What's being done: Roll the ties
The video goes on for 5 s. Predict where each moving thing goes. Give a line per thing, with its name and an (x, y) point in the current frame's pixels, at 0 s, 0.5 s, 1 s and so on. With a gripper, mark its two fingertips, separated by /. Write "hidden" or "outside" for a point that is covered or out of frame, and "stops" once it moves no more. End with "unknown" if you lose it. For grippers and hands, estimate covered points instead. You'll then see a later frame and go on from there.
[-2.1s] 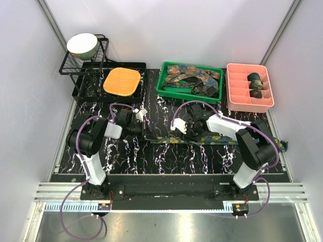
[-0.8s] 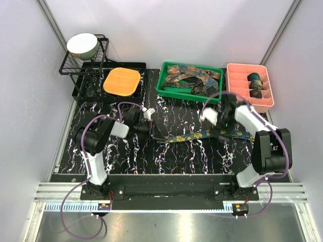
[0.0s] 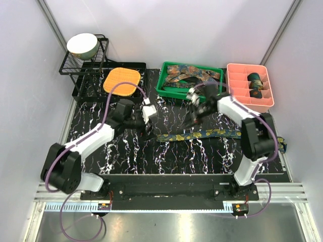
left gripper: (147, 140)/(154, 135) (150, 142)/(161, 137) (154, 145)/(166, 141) (161, 141)/(171, 138) (167, 137)/(176, 135) stops
right gripper: (182, 128)/(185, 124) (168, 138)/(171, 135) (174, 138)/(177, 135) (175, 137)/(178, 134) (176, 137)/(179, 134) (178, 135)/(181, 133) (181, 134)/(183, 131) stops

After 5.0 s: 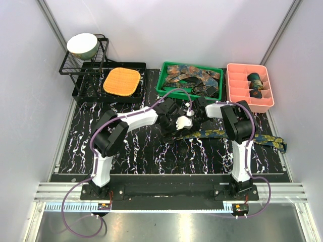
right gripper: (181, 135)/(184, 132) (186, 132)/(189, 130) (189, 127)/(191, 124) (191, 129)/(194, 126) (192, 129)/(194, 126) (189, 127)/(191, 124) (183, 130)/(185, 127) (179, 135)/(182, 133) (176, 136)/(179, 133) stops

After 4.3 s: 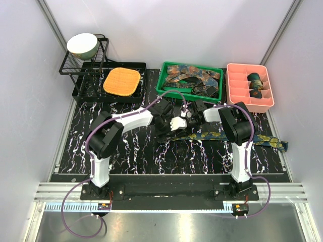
left gripper: (161, 141)/(171, 137) (163, 140)/(172, 137) (166, 139)/(174, 136) (168, 139)/(176, 136) (169, 138)/(176, 136) (169, 138)/(177, 136) (169, 138)/(177, 136) (169, 138)/(177, 136) (169, 138)/(177, 136) (168, 138)/(176, 136) (162, 141)/(170, 135)
right gripper: (174, 137)/(177, 134) (176, 136)/(179, 134) (177, 136)/(180, 133) (179, 136)/(182, 133) (180, 135)/(183, 132) (187, 129)/(189, 126) (187, 130)/(190, 127) (185, 131)/(187, 128) (183, 133)/(185, 130) (180, 135)/(183, 132) (176, 137)/(178, 134)

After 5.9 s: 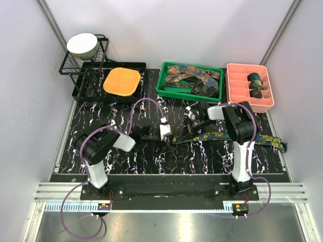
left gripper: (173, 149)/(173, 140) (172, 147)/(174, 140) (173, 145)/(176, 139) (174, 142)/(178, 138) (172, 140)/(178, 137) (171, 140)/(177, 137) (170, 141)/(177, 137) (170, 143)/(177, 137) (173, 143)/(178, 136) (176, 140)/(180, 135) (173, 138)/(180, 134)
right gripper: (178, 140)/(180, 137) (178, 141)/(180, 138) (178, 140)/(180, 137) (181, 140)/(183, 137) (181, 137)/(183, 133) (179, 135)/(182, 132) (178, 136)/(181, 133) (179, 137)/(182, 134) (182, 137)/(184, 134) (183, 136)/(185, 133) (185, 134)/(187, 131)

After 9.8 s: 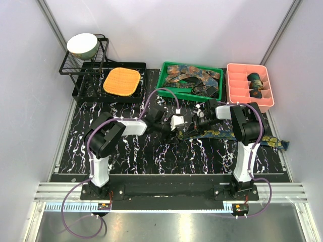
left gripper: (171, 143)/(178, 136) (180, 143)/(184, 136) (181, 140)/(186, 135) (179, 140)/(185, 135) (177, 140)/(184, 136) (175, 140)/(183, 137) (175, 141)/(182, 138) (175, 142)/(182, 139) (175, 142)/(182, 139) (174, 141)/(182, 138) (172, 141)/(181, 137)
right gripper: (183, 137)/(185, 134) (184, 137)/(186, 134) (185, 137)/(187, 134) (185, 137)/(187, 134) (193, 132)/(193, 129) (201, 128)/(200, 124) (204, 127)/(202, 122) (203, 127)/(201, 123) (203, 128)/(199, 124) (200, 136)/(193, 134) (197, 137)/(189, 136)

